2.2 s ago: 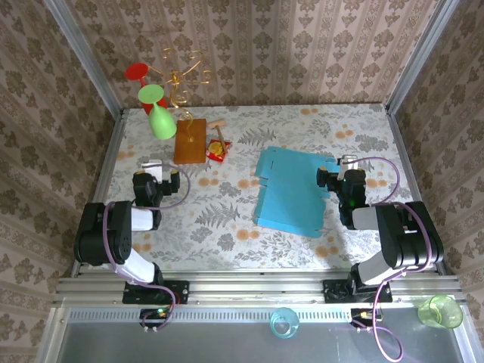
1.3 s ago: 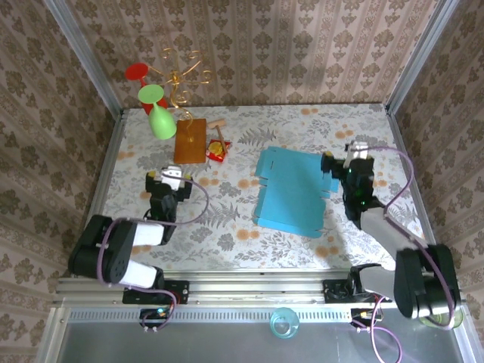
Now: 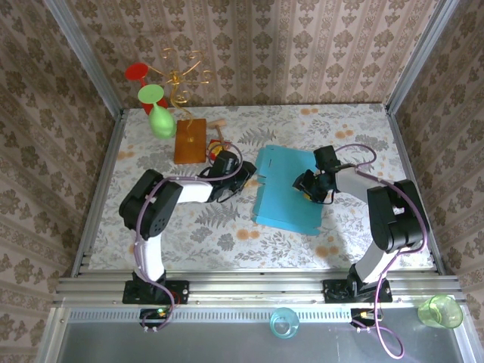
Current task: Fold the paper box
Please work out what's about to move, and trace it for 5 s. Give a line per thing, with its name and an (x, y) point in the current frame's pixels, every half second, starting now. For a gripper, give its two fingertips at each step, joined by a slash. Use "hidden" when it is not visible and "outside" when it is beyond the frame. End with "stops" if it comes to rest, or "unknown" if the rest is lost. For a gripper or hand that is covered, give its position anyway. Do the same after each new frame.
robot's left gripper: (248, 178)/(254, 170) (251, 177)/(256, 168) (256, 172)/(258, 167) (254, 156)/(254, 156) (255, 163)/(258, 155) (257, 171)/(259, 163) (258, 168)/(260, 161) (258, 168)/(259, 160) (257, 168)/(257, 160) (260, 169)/(260, 160) (261, 162)/(261, 161)
robot's right gripper: (296, 188)/(304, 194) (299, 184)/(307, 191) (301, 179)/(308, 187) (307, 169)/(314, 178) (310, 160)/(318, 170) (313, 165)/(321, 175) (318, 167)/(325, 176) stops

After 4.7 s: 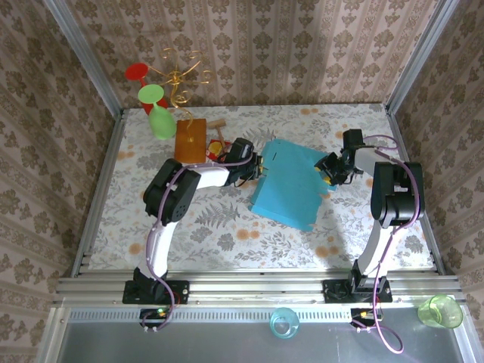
blue and white paper box: (292, 184) (288, 180) (278, 171) (267, 165) (260, 164) (258, 167) (266, 166) (290, 164) (313, 162) (316, 175) (293, 183)
robot's left gripper: (261, 166)/(261, 161) (259, 162)/(259, 162) (254, 137)/(254, 137) (256, 127)/(256, 127) (256, 130)/(256, 130) (257, 132)/(257, 132) (254, 131)/(257, 128) (254, 130)/(265, 123) (254, 125)/(265, 119) (240, 125)/(249, 119) (239, 139)/(247, 132)
robot's right gripper: (317, 170)/(323, 179) (316, 166)/(324, 176) (324, 137)/(332, 150) (316, 129)/(325, 138) (304, 135)/(312, 139) (291, 144)/(297, 144) (292, 146)/(292, 146) (320, 127)/(320, 127) (343, 115)/(343, 115) (341, 133)/(341, 133) (314, 147)/(314, 147)

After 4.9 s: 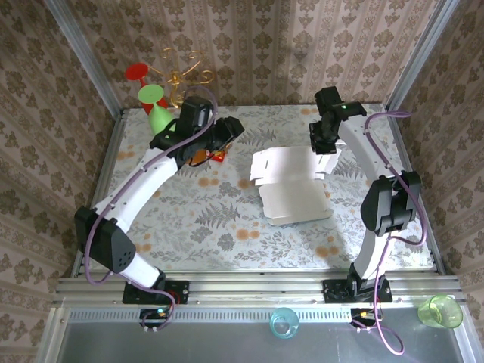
blue and white paper box: (293, 183) (292, 185) (291, 187) (291, 188) (290, 187) (289, 188) (288, 192) (288, 193) (287, 192) (287, 190) (284, 182)
robot's left gripper: (234, 137)/(242, 130) (252, 150)/(260, 141) (254, 150)/(262, 141) (256, 149)/(264, 139) (262, 154)/(270, 143) (267, 155)/(273, 147) (269, 152)/(269, 152) (263, 155)/(263, 155) (263, 154)/(263, 154) (253, 155)/(259, 145) (229, 187)/(229, 187)
robot's right gripper: (315, 147)/(315, 147) (311, 150)/(311, 150) (310, 150)/(310, 150) (308, 150)/(308, 150) (308, 149)/(308, 149) (307, 151)/(307, 151) (307, 151)/(307, 154) (300, 144)/(298, 158) (289, 147)/(289, 153) (290, 148)/(290, 148) (291, 141)/(291, 141)

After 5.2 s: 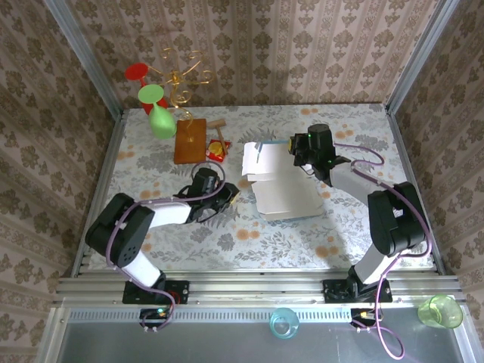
blue and white paper box: (282, 178) (283, 179) (283, 178) (283, 175) (283, 174) (287, 174) (291, 184) (287, 177) (284, 173) (279, 162) (278, 162)
robot's left gripper: (236, 194)/(238, 191) (242, 184)/(244, 179) (243, 183)/(244, 181) (250, 179)/(251, 175) (250, 183)/(255, 176) (223, 180)/(229, 173) (226, 181)/(230, 179) (242, 176)/(248, 176) (229, 171)/(236, 171) (232, 174)/(239, 175) (227, 173)/(235, 174)
robot's right gripper: (291, 141)/(291, 141) (290, 141)/(290, 141) (291, 140)/(291, 140) (292, 138)/(292, 138) (292, 137)/(292, 137) (289, 136)/(289, 136) (288, 149)/(288, 149) (286, 143)/(286, 143) (277, 141)/(277, 141) (274, 134)/(274, 134) (272, 140)/(272, 140)

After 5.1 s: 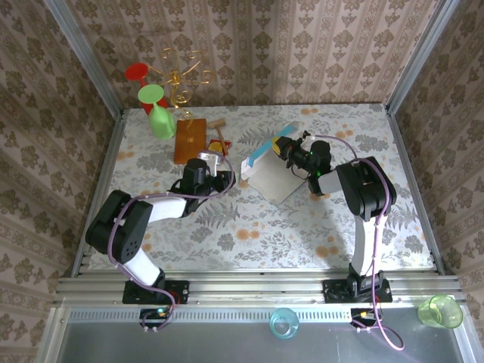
blue and white paper box: (278, 163) (278, 162) (278, 161) (280, 163) (281, 164) (281, 164) (281, 165) (279, 165) (275, 166) (268, 169) (262, 170)
robot's left gripper: (227, 173)/(235, 174) (232, 173)/(239, 175) (241, 172)/(246, 175) (247, 169)/(252, 172) (249, 168)/(255, 171) (248, 168)/(256, 171) (246, 164)/(254, 166) (247, 163)/(249, 163) (242, 160)/(243, 160) (237, 159)/(237, 159) (227, 159)/(228, 159)
robot's right gripper: (272, 140)/(272, 140) (270, 139)/(270, 139) (270, 139)/(270, 139) (270, 138)/(270, 138) (270, 138)/(270, 138) (269, 138)/(269, 138) (268, 139)/(268, 139) (270, 137)/(270, 137) (268, 139)/(268, 139) (265, 139)/(265, 151) (297, 129)/(300, 141)

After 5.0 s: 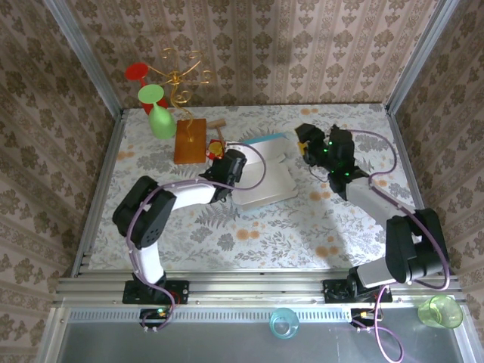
blue and white paper box: (262, 170) (245, 177) (242, 178) (243, 180) (244, 182) stops
robot's left gripper: (228, 159)/(228, 159) (205, 167)/(205, 167) (207, 167)/(207, 168) (211, 167)/(212, 168) (212, 167)/(213, 167) (213, 167)/(213, 167) (213, 167)/(213, 167) (215, 167)/(215, 168) stops
robot's right gripper: (296, 129)/(299, 141) (285, 140)/(291, 149) (287, 129)/(293, 138) (286, 144)/(289, 149) (277, 156)/(279, 159) (269, 162)/(271, 165) (267, 162)/(270, 165) (267, 160)/(272, 161) stops

